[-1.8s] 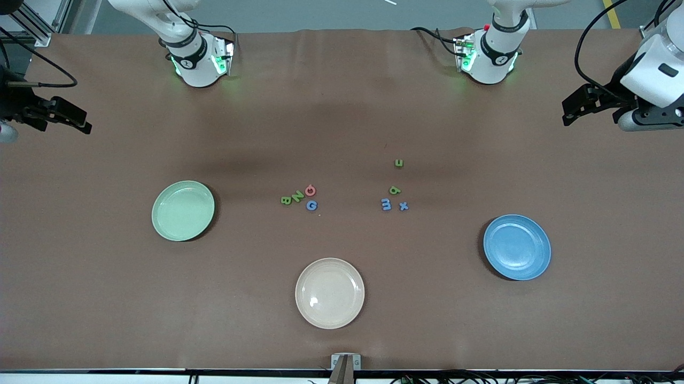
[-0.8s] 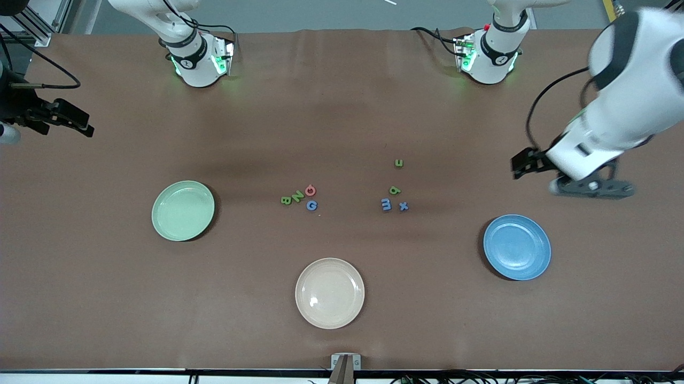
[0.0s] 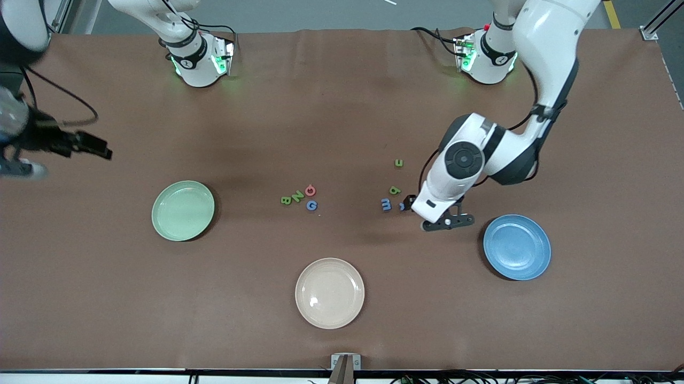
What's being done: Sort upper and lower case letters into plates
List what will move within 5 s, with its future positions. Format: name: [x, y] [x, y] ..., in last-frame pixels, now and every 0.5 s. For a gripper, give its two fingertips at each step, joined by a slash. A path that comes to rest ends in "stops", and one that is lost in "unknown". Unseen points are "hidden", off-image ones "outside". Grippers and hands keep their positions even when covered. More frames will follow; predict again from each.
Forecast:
green letter B: [285, 199] [285, 199] [285, 199] [285, 199] [285, 199] [285, 199] [262, 202] [194, 209] [180, 203] [184, 201] hidden
blue letter x: [403, 206] hidden hidden hidden hidden hidden hidden [522, 251] stops
robot's left gripper: [414, 209]/[444, 205] [395, 213]/[419, 208] [398, 210]/[415, 205] [404, 211]/[411, 209] [464, 240]/[472, 238] [522, 252]/[530, 249] [505, 255]/[530, 248] [439, 232]/[468, 231] [388, 210]/[414, 209] [379, 208]/[398, 205] [381, 206]/[392, 204]
robot's right gripper: [72, 152]/[109, 154] [110, 185]/[142, 195] [196, 192]/[218, 211] [254, 194]/[268, 216] [276, 194]/[287, 212] [284, 199]/[289, 209] [262, 204]/[266, 209] [187, 212]/[192, 216] [171, 207]/[177, 210] [179, 203]/[186, 206] [170, 201]/[193, 211]

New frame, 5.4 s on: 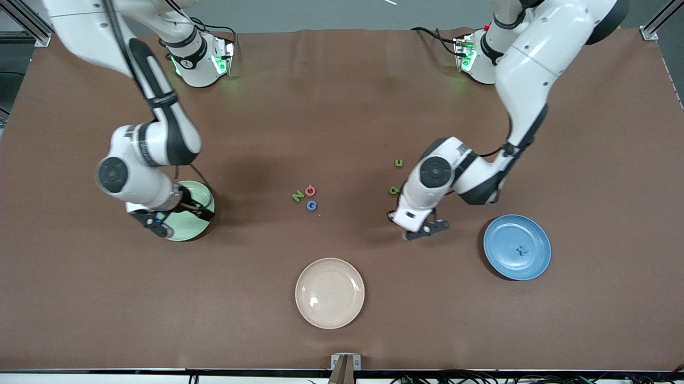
green letter N: [297, 196] [297, 196] [297, 198] [297, 199] [297, 201] [295, 206] [290, 214] [285, 221] [285, 222] [272, 221] [241, 219]
robot's left gripper: [400, 221]/[408, 219] [461, 243]/[469, 239] [504, 246]/[512, 243] [503, 248]/[522, 241] [436, 220]/[463, 213] [396, 203]/[422, 198] [381, 195]/[402, 192] [383, 195]/[401, 193] [387, 195]/[398, 194] [396, 203]/[407, 202] [468, 235]/[480, 233]
robot's right gripper: [190, 200]/[212, 215] [256, 188]/[275, 206] [287, 183]/[304, 201] [294, 187]/[308, 201] [297, 191]/[304, 198] [295, 195]/[302, 203] [288, 208]/[295, 214] [280, 210]/[293, 222] [281, 213]/[295, 224] [285, 217]/[293, 223] [240, 219]/[249, 225]

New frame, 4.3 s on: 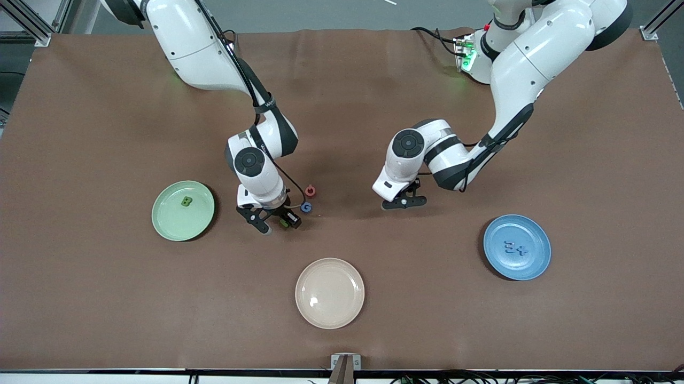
green letter N: [285, 222] [255, 220] [224, 218] [193, 217] [194, 217] hidden [195, 217] stops
blue letter G: [306, 207] [306, 207] [306, 207] [306, 207] [306, 207] [306, 207] [306, 207] [306, 207] [306, 207] [306, 207] [269, 207]
robot's left gripper: [388, 196]/[398, 194] [430, 225]/[441, 222] [504, 241]/[516, 240] [505, 239]/[529, 236] [447, 206]/[475, 198] [408, 173]/[433, 166] [392, 161]/[412, 159] [395, 163]/[410, 162] [391, 163]/[406, 163] [393, 164]/[401, 164] [407, 190]/[414, 189]
robot's right gripper: [284, 216]/[294, 224] [273, 217]/[281, 224] [194, 222]/[204, 227] [183, 215]/[193, 218] [182, 209]/[199, 215] [217, 198]/[240, 213] [277, 192]/[300, 205] [296, 197]/[321, 205] [298, 200]/[319, 207] [303, 205]/[314, 208] [285, 216]/[294, 220]

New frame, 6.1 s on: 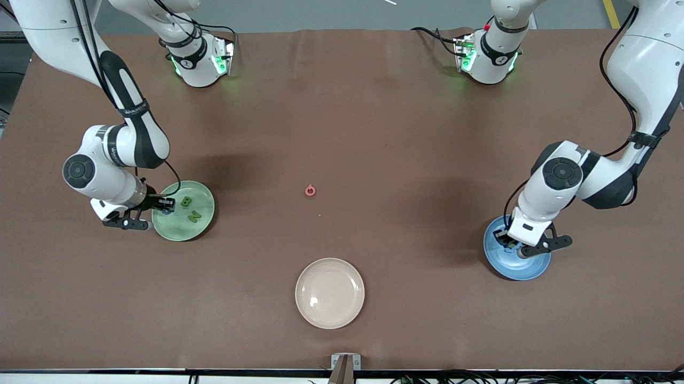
red letter Q: [310, 191] [310, 191] [310, 191] [310, 191] hidden [310, 191] [310, 191] [307, 194] [250, 203] [193, 212] [168, 219]
robot's left gripper: [505, 245]/[513, 243] [511, 254]/[539, 249] [540, 240]/[576, 236] [569, 202]/[613, 200] [538, 185]/[582, 185] [559, 157]/[607, 154] [571, 129]/[616, 127] [569, 115]/[615, 112] stops
robot's right gripper: [163, 209]/[172, 210] [165, 204]/[176, 205] [171, 202]/[198, 206] [257, 185]/[281, 197] [295, 185]/[316, 200] [304, 186]/[324, 199] [308, 186]/[325, 195] [311, 189]/[319, 194] [274, 200]/[283, 205] [179, 211]/[189, 213] [166, 216]/[176, 217]

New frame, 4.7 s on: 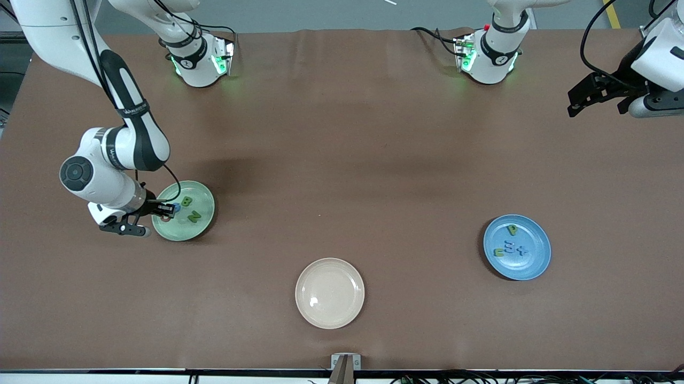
robot's right gripper: [162, 214]/[172, 215] [168, 219]/[178, 220] [170, 222]/[180, 223] [161, 221]/[184, 224] [122, 188]/[154, 191] [79, 168]/[116, 172] [71, 175]/[108, 180] [79, 176]/[116, 181] [75, 159]/[113, 163] [67, 144]/[106, 148] [63, 136]/[103, 140]

